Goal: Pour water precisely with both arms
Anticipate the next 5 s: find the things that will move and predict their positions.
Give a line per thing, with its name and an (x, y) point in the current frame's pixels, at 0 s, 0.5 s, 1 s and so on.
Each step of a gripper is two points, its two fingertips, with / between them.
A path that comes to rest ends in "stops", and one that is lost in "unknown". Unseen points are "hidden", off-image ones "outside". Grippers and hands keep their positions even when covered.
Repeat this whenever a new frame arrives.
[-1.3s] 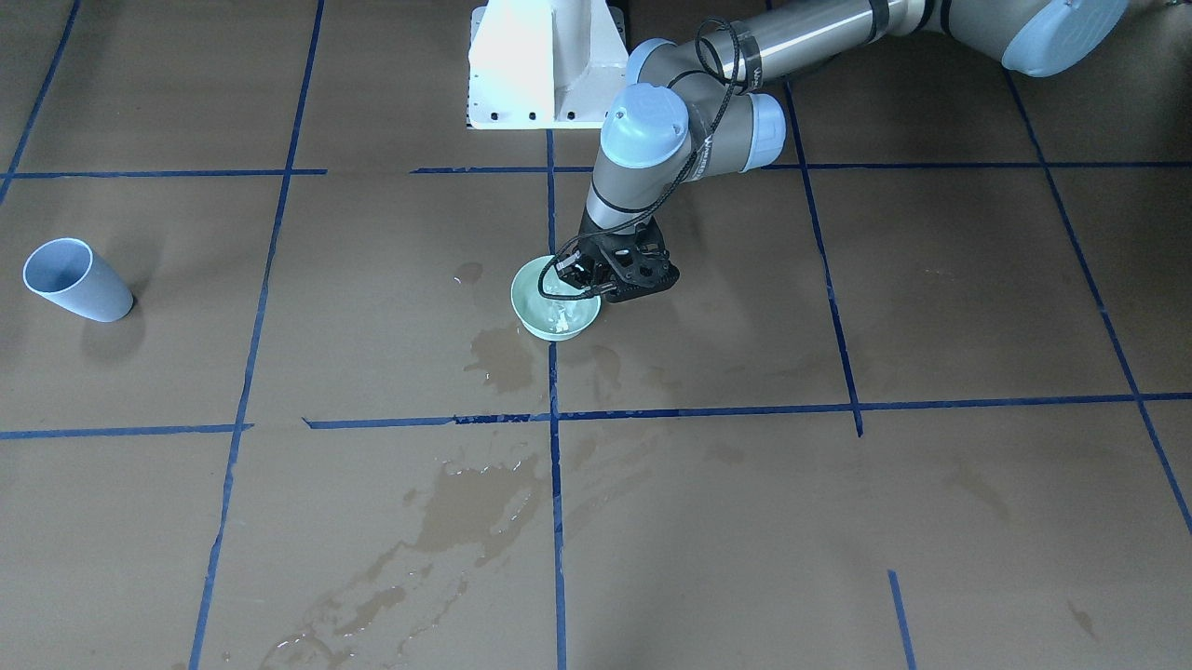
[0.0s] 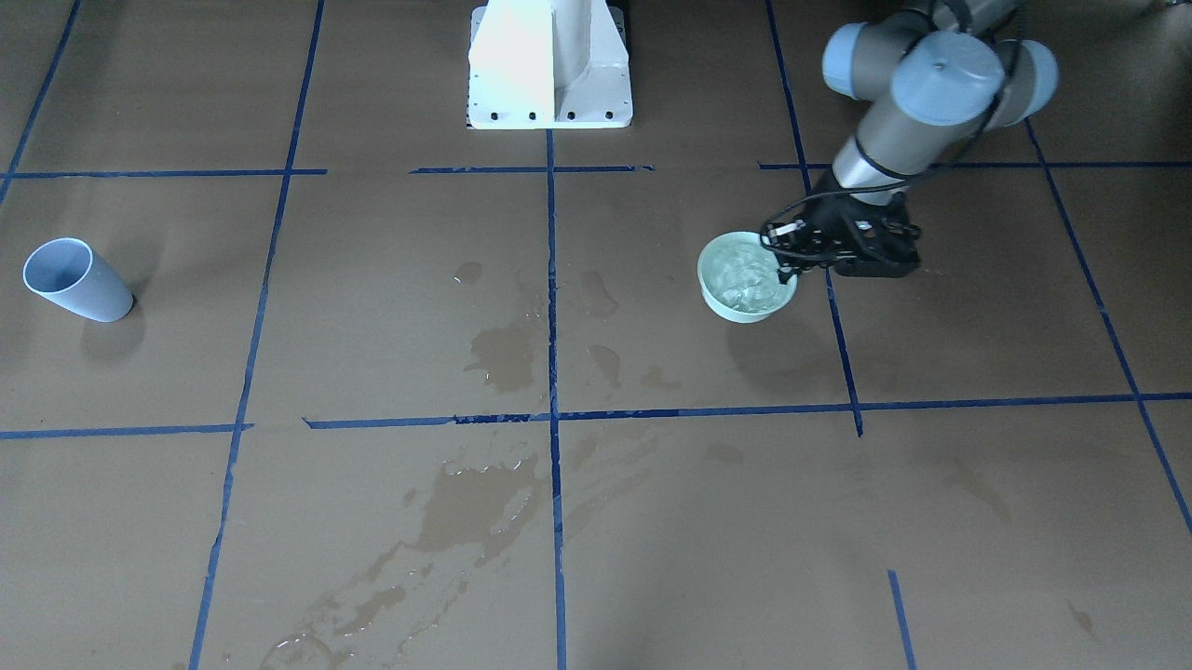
pale green bowl: (747, 277) (822, 275) (886, 280) (949, 285) (991, 289) (980, 290) (973, 291) stops
robot's left gripper: (777, 280)/(775, 280) (896, 284)/(895, 284) (999, 290)/(998, 290) (1022, 291)/(1021, 291) (1027, 301)/(1026, 301) (1016, 302)/(1014, 301) (1012, 302)/(996, 298) (1043, 298)/(991, 283) (1164, 264)/(1104, 250) outside outside

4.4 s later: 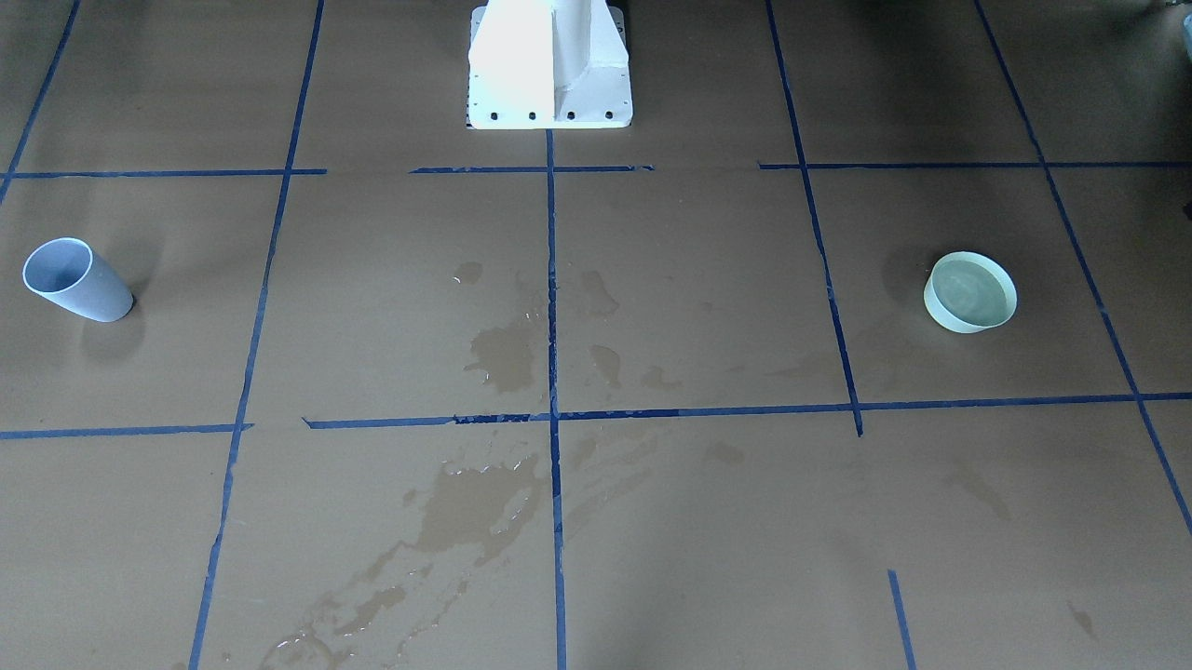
robot's left gripper: outside/(1189, 218) outside outside outside outside outside outside outside outside outside/(1190, 184) outside/(1183, 174)

